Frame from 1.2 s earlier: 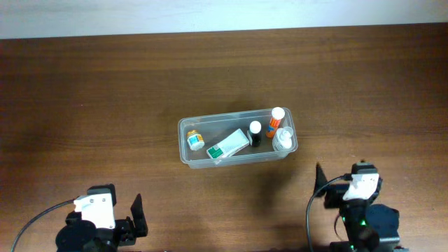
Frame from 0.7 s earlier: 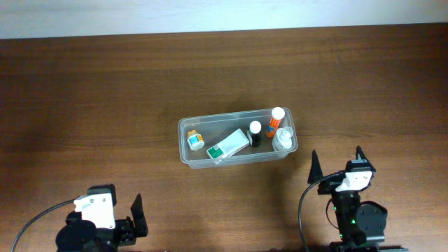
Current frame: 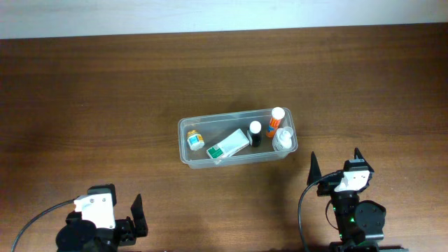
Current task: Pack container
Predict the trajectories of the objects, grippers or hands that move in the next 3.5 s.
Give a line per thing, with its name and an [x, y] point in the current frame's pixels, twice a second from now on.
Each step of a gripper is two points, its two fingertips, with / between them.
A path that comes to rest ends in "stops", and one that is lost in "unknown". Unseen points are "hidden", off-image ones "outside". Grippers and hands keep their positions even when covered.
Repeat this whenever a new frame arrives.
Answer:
robot's left gripper: [96, 202]/[139, 197] [96, 202]/[139, 197] [104, 183]/[144, 179] [108, 163]/[146, 159] stops

